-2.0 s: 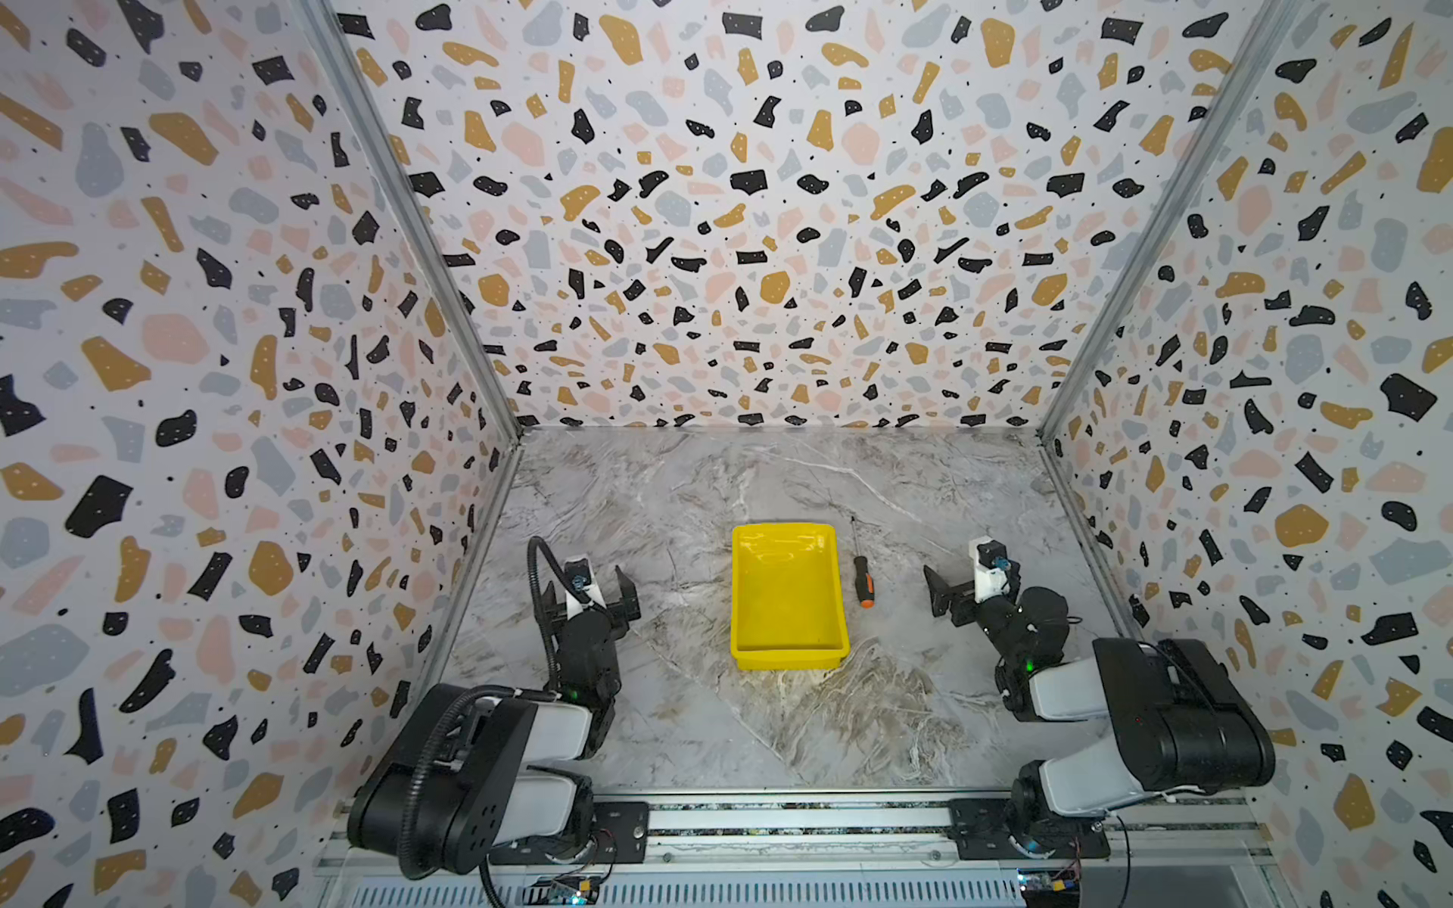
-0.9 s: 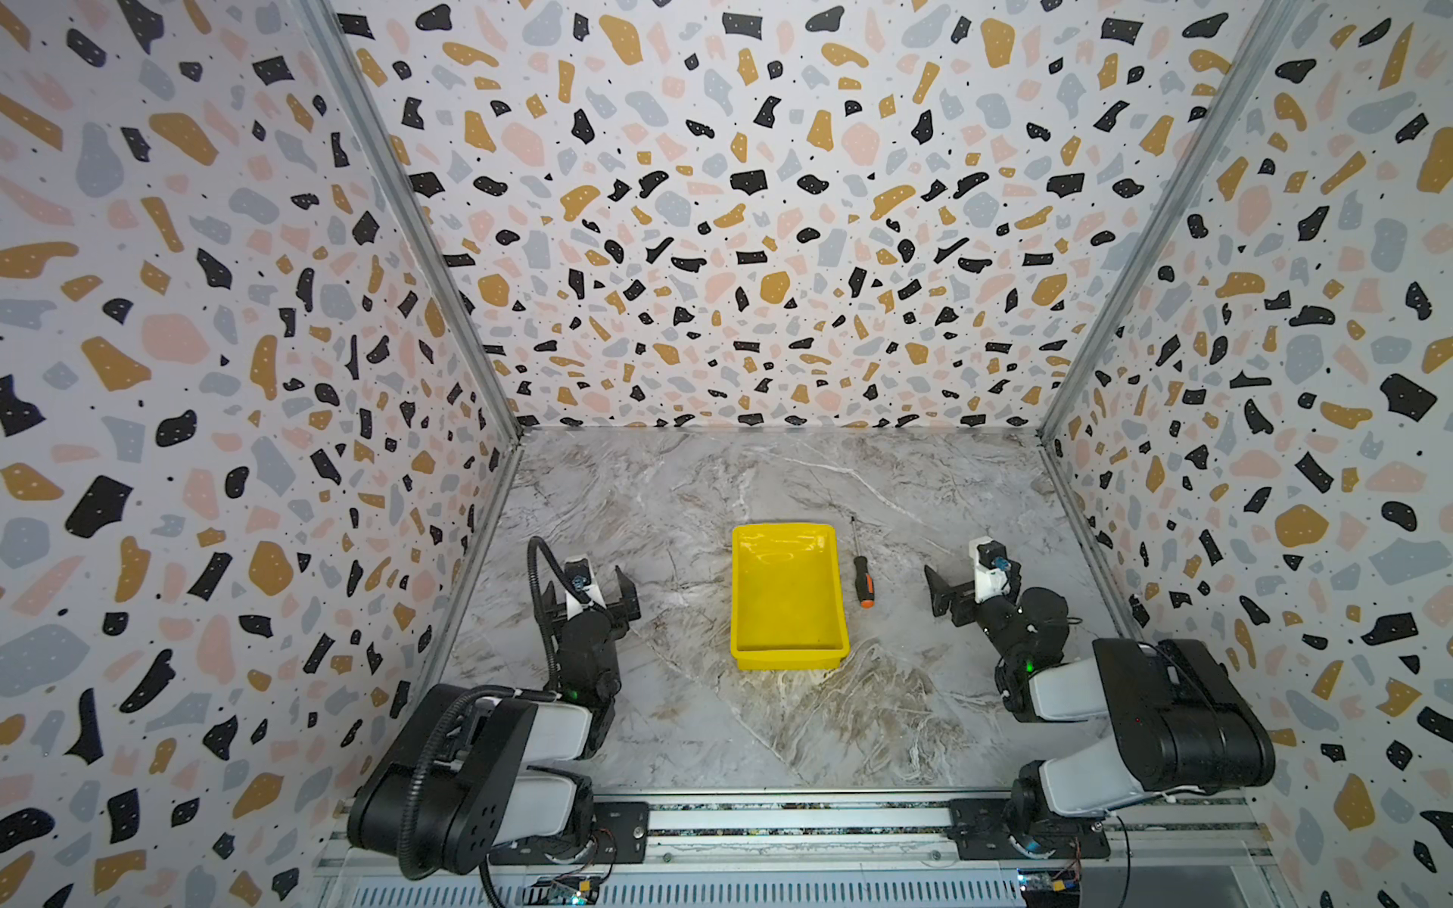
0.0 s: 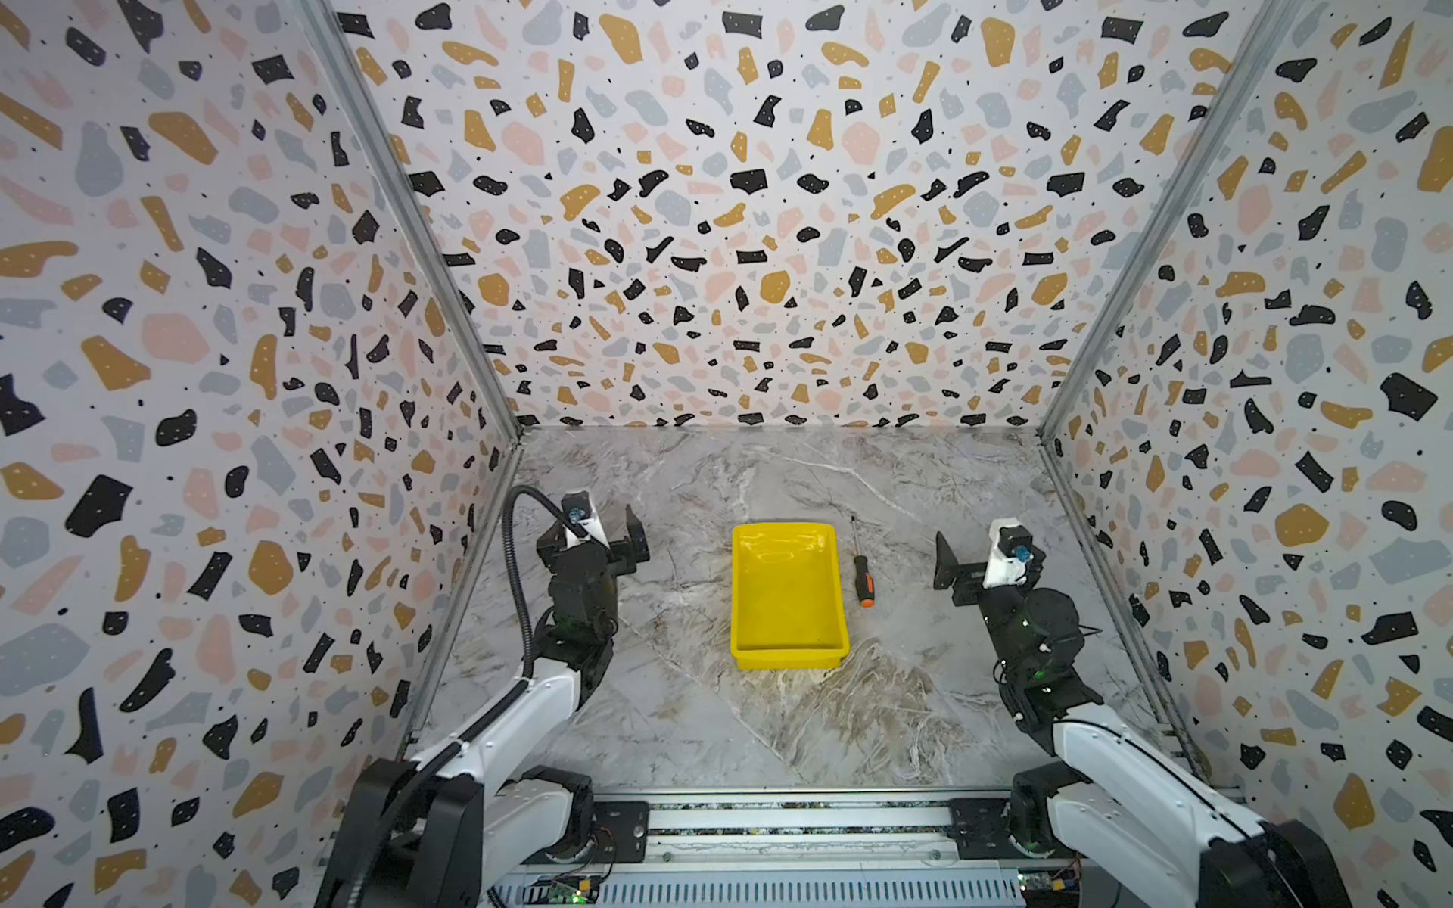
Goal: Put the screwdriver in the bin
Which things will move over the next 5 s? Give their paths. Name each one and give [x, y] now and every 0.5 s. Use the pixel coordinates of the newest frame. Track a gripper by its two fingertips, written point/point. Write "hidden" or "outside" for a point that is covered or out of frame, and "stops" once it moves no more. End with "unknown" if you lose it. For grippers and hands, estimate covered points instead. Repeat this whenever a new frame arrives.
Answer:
black and orange screwdriver: [863, 574] [863, 574] [863, 574] [863, 574] [863, 574] [863, 574] [858, 570] [861, 572] [888, 557] [840, 577] [806, 579]
left gripper: [556, 518]/[629, 508] [547, 579]/[620, 561] [552, 597]/[622, 577] [540, 615]/[606, 586] [522, 627]/[586, 588] stops
right gripper: [938, 533]/[1010, 529] [963, 599]/[1028, 599] [974, 604]/[1033, 617] [978, 583]/[1028, 606] [888, 568]/[915, 579] [858, 586]/[876, 565] [854, 583]/[872, 572] [858, 586]/[872, 577] [882, 573]/[897, 566] [833, 608]/[851, 602] [799, 608]/[815, 599]

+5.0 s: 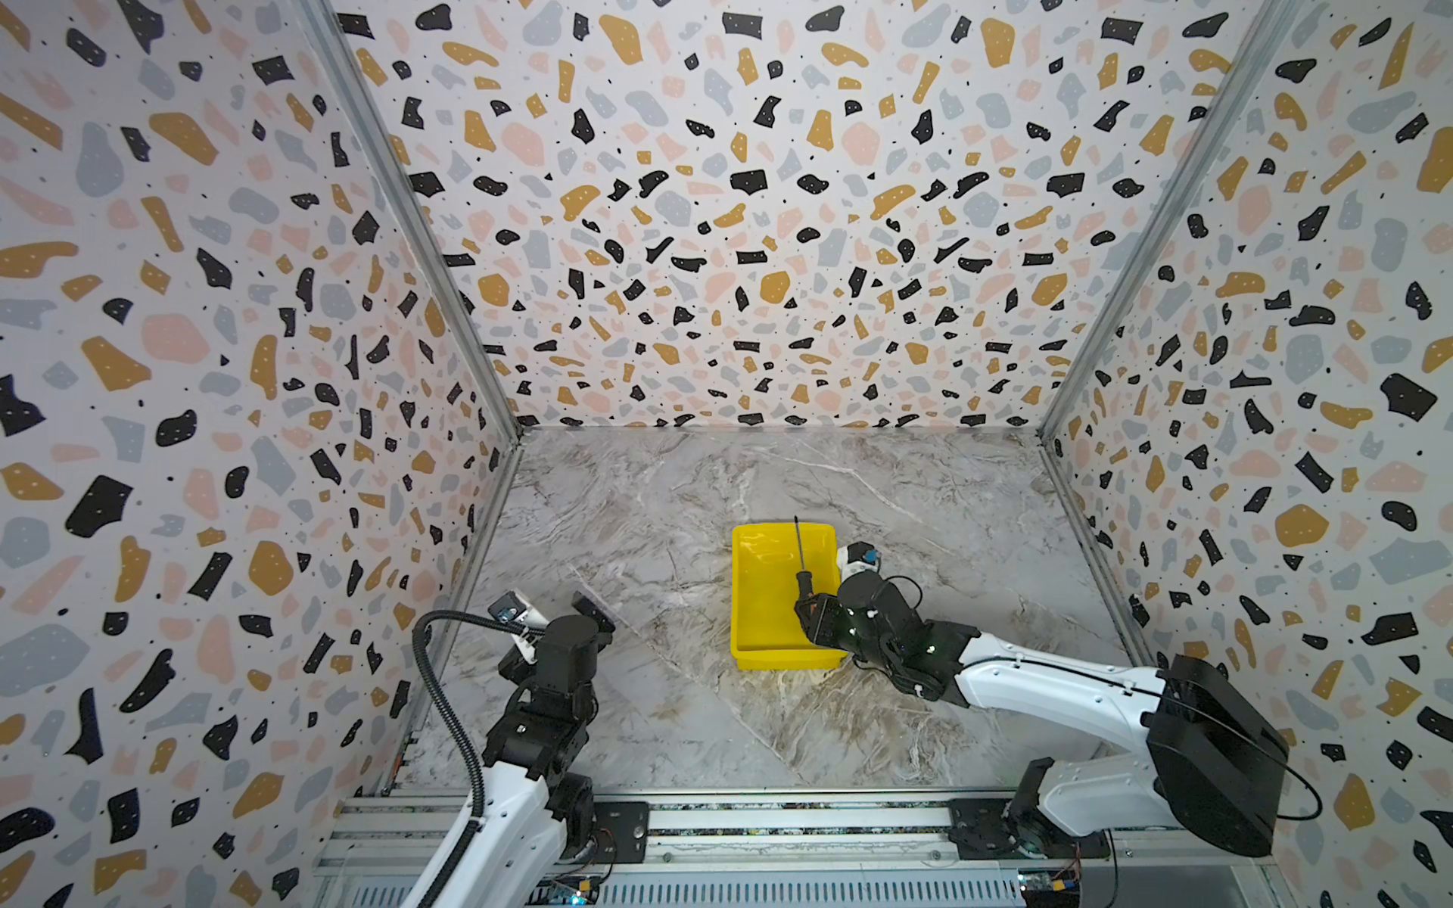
black and orange screwdriver: [804, 579] [788, 592] [781, 595] [778, 595] [769, 596] [754, 613] stops
left gripper: [518, 631]/[579, 592] [518, 631]/[579, 592] [518, 631]/[579, 592] [518, 631]/[579, 592] [518, 631]/[579, 592] [518, 631]/[579, 592] [518, 631]/[579, 592] [520, 631]/[581, 592] [520, 631]/[581, 592] [522, 631]/[584, 592] [525, 592]/[585, 562]
right gripper: [797, 608]/[813, 599] [782, 618]/[799, 608] [776, 620]/[795, 608] [774, 616]/[793, 604] [776, 603]/[794, 591] [874, 529]/[894, 533] [930, 564]/[981, 563] [926, 580]/[989, 565] [951, 561]/[1013, 558] stops

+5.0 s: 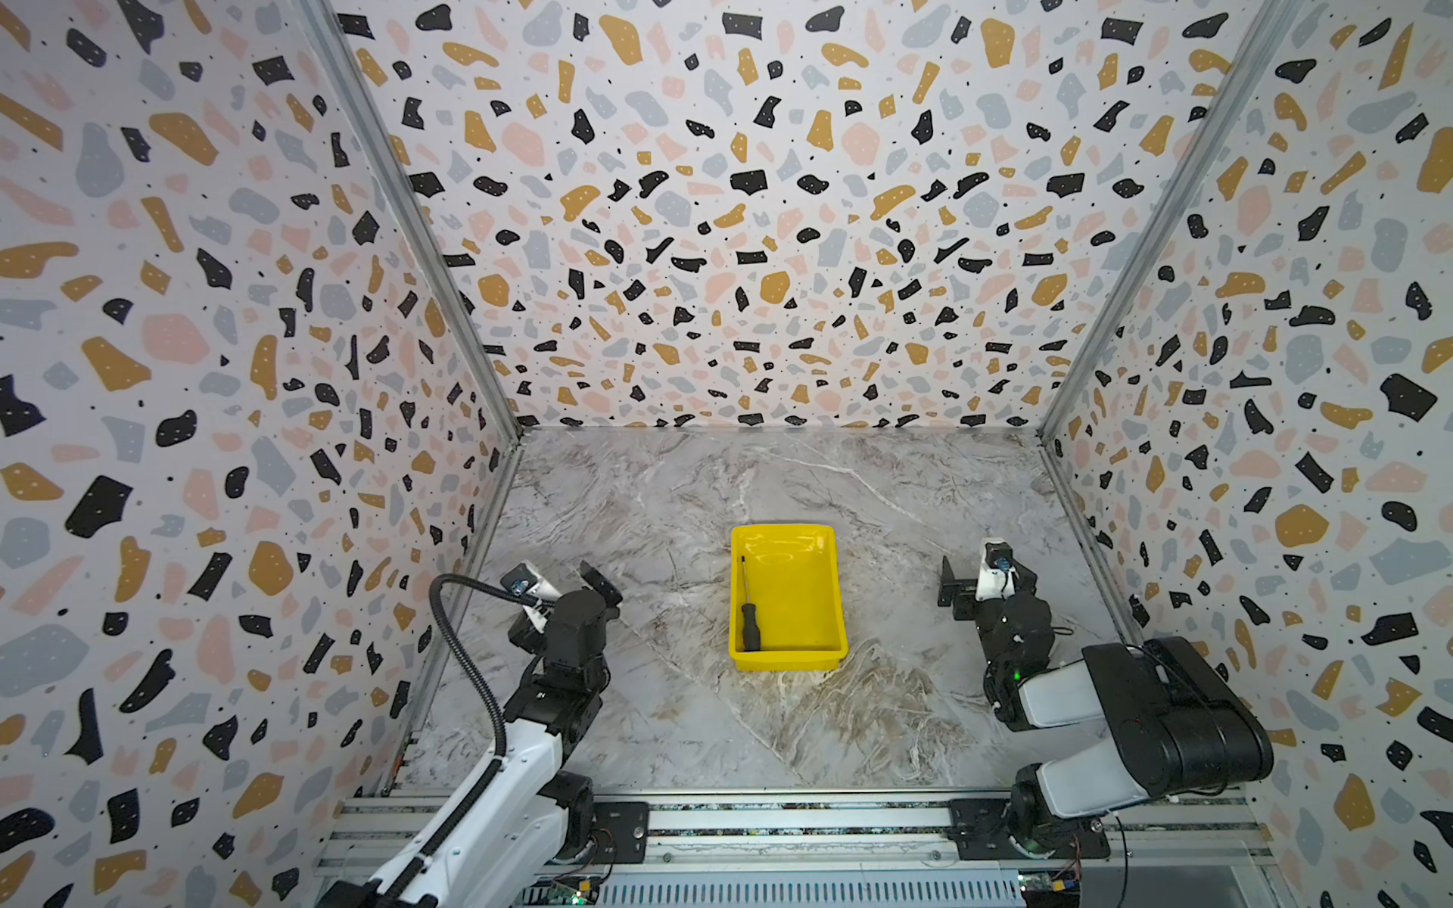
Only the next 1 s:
left gripper: [524, 592]/[584, 561] [540, 588]/[599, 574] [552, 572]/[613, 561]

